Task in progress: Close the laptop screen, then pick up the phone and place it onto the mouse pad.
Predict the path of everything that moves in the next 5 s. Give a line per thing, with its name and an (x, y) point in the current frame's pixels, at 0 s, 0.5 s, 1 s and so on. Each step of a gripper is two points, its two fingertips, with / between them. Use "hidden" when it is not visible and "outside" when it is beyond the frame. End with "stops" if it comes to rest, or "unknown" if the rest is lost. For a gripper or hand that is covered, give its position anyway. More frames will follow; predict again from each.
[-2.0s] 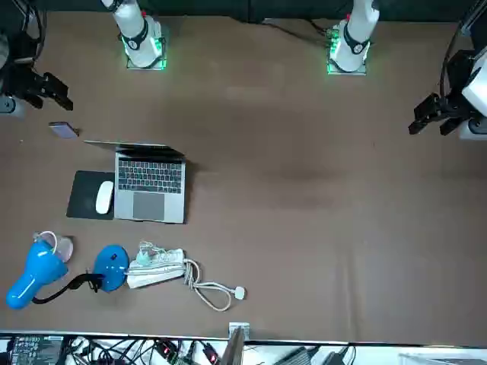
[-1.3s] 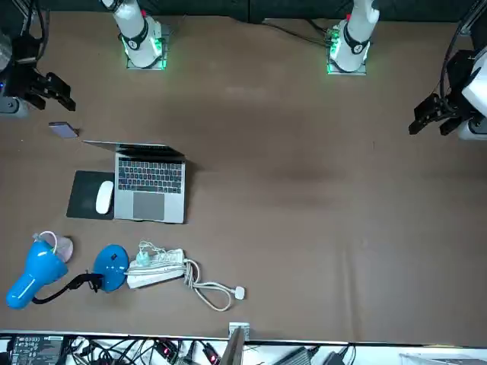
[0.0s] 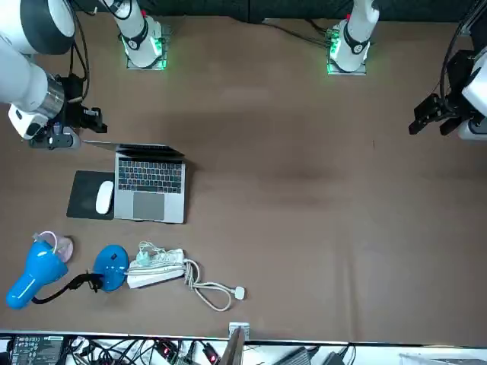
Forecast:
left gripper: (106, 131)/(101, 132) (113, 137)/(108, 138) (115, 148)/(110, 149) (120, 163)/(116, 164) (129, 175)/(125, 176) (133, 181)/(129, 182) (123, 177)/(118, 178) (101, 161)/(94, 167) (79, 146)/(69, 156) (60, 132)/(49, 146) (57, 124)/(50, 143)

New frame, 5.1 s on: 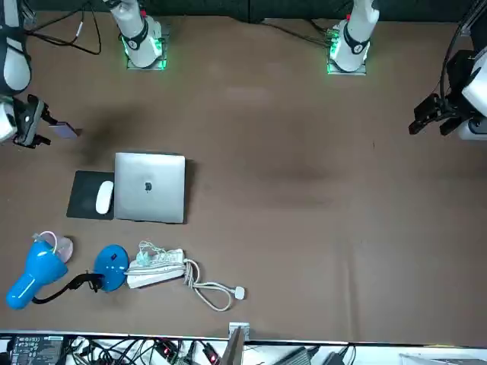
lavender phone: (63, 129) (63, 129) (63, 129) (63, 129) (63, 137) (63, 147) (61, 165) (64, 184) (72, 193) (76, 200) (78, 207)
left gripper: (56, 123)/(50, 143) (52, 114)/(48, 138) (56, 111)/(53, 135) (61, 114)/(58, 136) (62, 124)/(59, 142) (61, 138)/(58, 150) (60, 157)/(56, 167) (64, 175)/(59, 186) (70, 185)/(66, 195) (74, 191)/(69, 202) (76, 198)/(72, 208)

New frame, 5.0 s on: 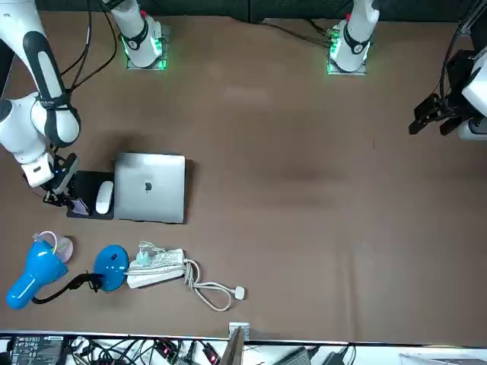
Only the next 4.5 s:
lavender phone: (78, 207) (78, 208) (79, 205) (83, 198) stops
left gripper: (76, 198)/(72, 208) (77, 198)/(72, 210) (78, 193)/(71, 209) (78, 180)/(66, 204) (67, 173)/(53, 198) (52, 165)/(32, 190) (50, 158)/(26, 179) (55, 148)/(28, 162) (64, 132)/(34, 137) (72, 115)/(42, 116)

